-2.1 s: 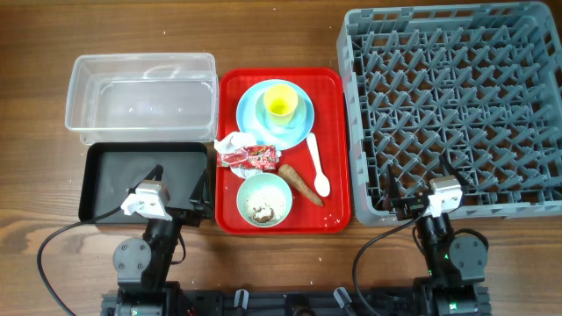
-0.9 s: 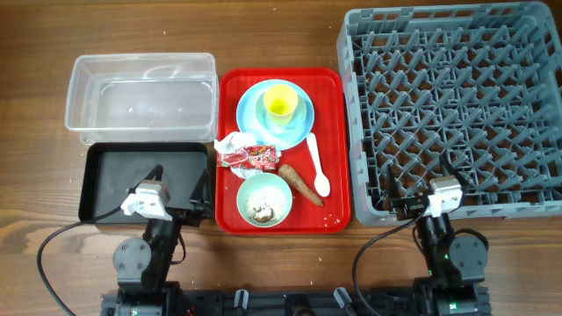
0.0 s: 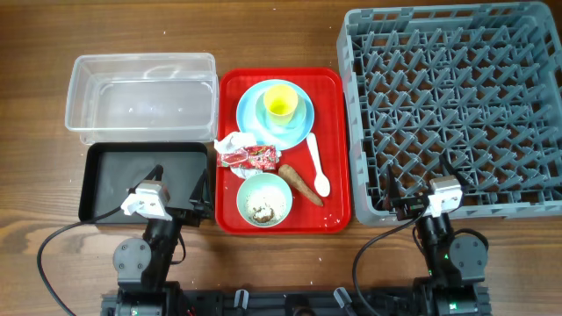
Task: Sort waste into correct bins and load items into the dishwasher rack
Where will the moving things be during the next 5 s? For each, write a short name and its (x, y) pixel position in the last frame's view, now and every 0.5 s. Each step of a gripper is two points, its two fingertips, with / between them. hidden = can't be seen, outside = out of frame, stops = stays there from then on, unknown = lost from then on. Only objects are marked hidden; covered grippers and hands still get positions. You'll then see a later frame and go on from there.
robot's left gripper: (161, 167)/(204, 171) (161, 167)/(204, 171) (178, 170)/(212, 176) (183, 142)/(221, 136) (263, 162)/(263, 162) (305, 184)/(305, 184) (292, 191)/(298, 191) (286, 181)/(298, 181) (288, 187)/(299, 187) (290, 191)/(300, 192) (285, 197)/(295, 197)

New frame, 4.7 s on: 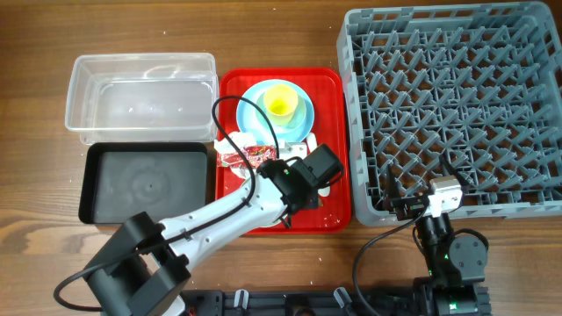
mint green bowl: (264, 199) (264, 199) (263, 200) (252, 201) (247, 202) (247, 202) (248, 202) (247, 198) (210, 176) (160, 166) (146, 172)
robot's left gripper: (289, 192)/(299, 193) (285, 197)/(295, 197) (286, 198)/(296, 198) (264, 191)/(274, 192) (271, 198)/(282, 199) (274, 198)/(284, 198) (273, 200)/(281, 201) (272, 201)/(272, 201) (240, 165)/(240, 165) (167, 146)/(167, 146) (149, 154)/(149, 154)

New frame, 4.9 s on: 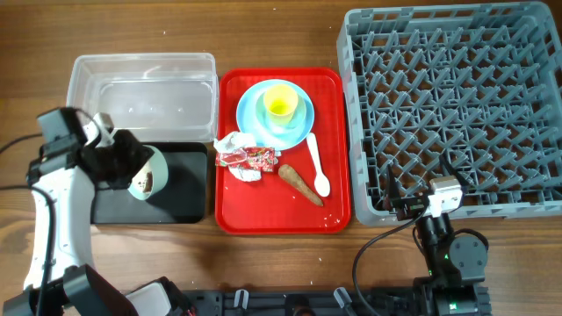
mint green bowl: (147, 172) (141, 169) (136, 165) (134, 161) (137, 156) (134, 146) (139, 148) (175, 162) (216, 180) (242, 195) (250, 205)
robot's left gripper: (152, 152)/(152, 152) (140, 152)/(140, 152) (142, 148)/(142, 148) (126, 148)/(126, 148) (127, 144)/(127, 144) (122, 136)/(122, 136) (121, 135)/(121, 135) (160, 147)/(160, 147) (227, 166)/(227, 166) (271, 190)/(271, 190) (264, 191)/(289, 187)

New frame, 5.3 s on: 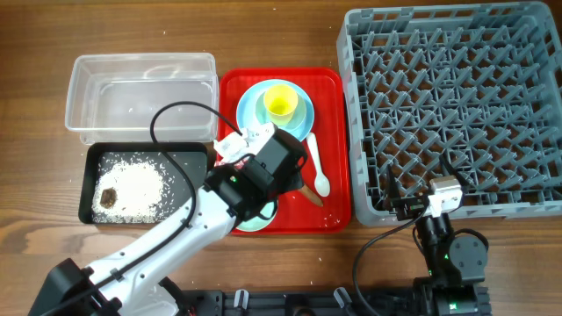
robot's left gripper: (281, 172)/(294, 168) (305, 180)/(308, 178) (299, 184)/(310, 180) (294, 170)/(308, 164) (294, 188)/(308, 182) (290, 192)/(304, 187) (292, 191)/(302, 187) (294, 193)/(305, 189) (296, 193)/(303, 190) (309, 174)/(312, 173) (210, 158)/(213, 156)

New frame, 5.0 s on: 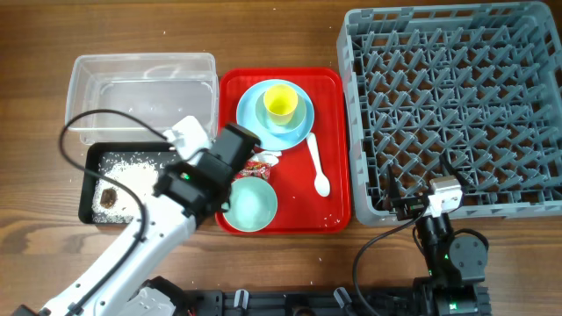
robot's left gripper: (210, 158)/(213, 156) (173, 173)/(175, 171) (175, 175)/(177, 172) (178, 172)/(180, 170) (182, 174)/(183, 172) (182, 175)/(184, 173) (181, 183)/(189, 173) (194, 157)/(202, 149) (216, 158)/(229, 150) (244, 166)/(259, 160) (295, 162)/(308, 159)

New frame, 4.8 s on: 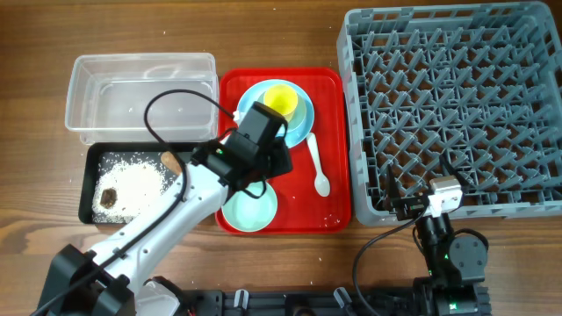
mint green bowl: (249, 205) (249, 205) (249, 205) (249, 205) (251, 205) (260, 205) (273, 205) stops
robot's left gripper: (275, 162)/(288, 158) (284, 164)/(298, 161) (232, 155)/(247, 149) (229, 165)/(253, 154) (238, 176)/(260, 168) (238, 179)/(258, 171) (256, 175)/(256, 175) (232, 176)/(244, 170) (222, 196)/(241, 181) (232, 187)/(246, 171) (236, 179)/(249, 163)

